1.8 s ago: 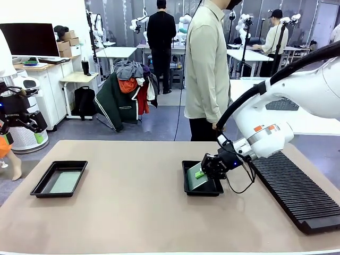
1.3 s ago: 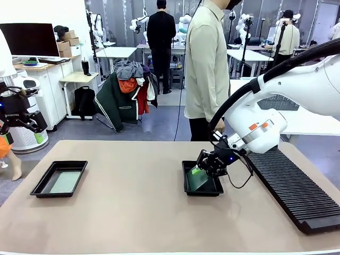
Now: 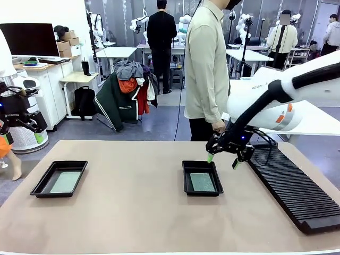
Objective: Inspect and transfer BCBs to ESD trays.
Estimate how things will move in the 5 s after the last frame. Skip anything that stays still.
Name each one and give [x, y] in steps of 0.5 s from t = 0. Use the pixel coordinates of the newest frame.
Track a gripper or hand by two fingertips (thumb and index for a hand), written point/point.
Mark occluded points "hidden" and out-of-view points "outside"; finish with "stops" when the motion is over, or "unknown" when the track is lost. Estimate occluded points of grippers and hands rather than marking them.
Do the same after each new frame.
human hand: [225, 130]/[221, 133] [224, 131]/[219, 134] [224, 130]/[219, 135] [223, 129]/[219, 134] [224, 127]/[220, 130] [224, 124]/[221, 127] [222, 120]/[219, 127] [223, 117]/[219, 129] stops
robot's left gripper: [39, 143]/[13, 144] [39, 143]/[13, 144] [39, 143]/[13, 144] [39, 143]/[13, 144] [39, 143]/[13, 144] [39, 143]/[13, 144] [46, 139]/[20, 139] [82, 131]/[55, 131] [119, 129]/[92, 129] [150, 140]/[124, 140] [175, 148]/[151, 148]
robot's right gripper: [232, 168]/[209, 161] [244, 164]/[220, 158] [246, 163]/[221, 157] [245, 163]/[221, 157] [245, 163]/[221, 157] [245, 163]/[221, 157] [249, 162]/[226, 153] [258, 161]/[238, 148] [268, 163]/[251, 148] stops

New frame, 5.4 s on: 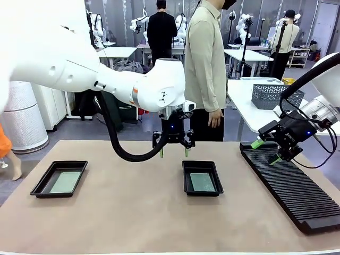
human hand: [223, 117]/[219, 126] [222, 118]/[218, 124] [221, 118]/[217, 123] [221, 118]/[217, 123] [221, 118]/[216, 123] [221, 117]/[217, 122] [221, 118]/[216, 122] [219, 119]/[215, 124] [222, 122]/[218, 126] [220, 127]/[216, 132] [223, 128]/[219, 133]
robot's left gripper: [186, 155]/[163, 156] [192, 165]/[170, 165] [194, 174]/[173, 174] [195, 174]/[173, 174] [194, 175]/[174, 175] [191, 176]/[177, 176] [189, 178]/[181, 177] [187, 177]/[183, 177] stops

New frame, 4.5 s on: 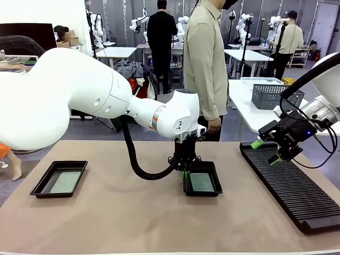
green circuit board: [202, 182] [201, 181] [200, 179] [197, 175] [191, 172] [174, 173] [149, 174] [125, 176] [115, 178] [113, 180] [111, 181]
black plastic tray: [201, 178] [201, 178] [200, 175] [196, 171] [189, 168] [173, 169] [149, 170] [125, 172] [114, 175] [112, 176] [110, 178]
human hand: [220, 127]/[216, 132] [223, 128]/[219, 133] [223, 129]/[219, 133] [222, 129]/[217, 133] [221, 129]/[217, 133] [220, 128]/[216, 133] [222, 125]/[218, 129] [223, 123]/[219, 126] [223, 119]/[219, 123] [221, 119]/[218, 122] [219, 118]/[216, 121]
robot's left gripper: [185, 177]/[184, 177] [185, 177]/[185, 177] [184, 172]/[184, 172] [181, 169]/[181, 169] [177, 167]/[176, 167] [160, 169]/[159, 169] [134, 168]/[133, 168] [112, 171]/[111, 171] [100, 173]/[99, 173] [97, 174]/[97, 174] [97, 177]/[96, 177]

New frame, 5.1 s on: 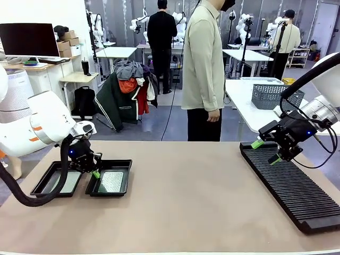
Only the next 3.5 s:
human hand: [219, 118]/[216, 121] [220, 118]/[217, 121] [220, 118]/[216, 121] [220, 119]/[217, 122] [222, 120]/[219, 122] [225, 120]/[221, 123] [227, 121]/[223, 125] [229, 123]/[225, 126]
robot's left gripper: [97, 177]/[96, 177] [99, 176]/[95, 177] [102, 173]/[88, 175] [98, 166]/[74, 168] [89, 159]/[63, 159] [84, 152]/[56, 151] [82, 147]/[54, 146] [82, 147]/[54, 146]

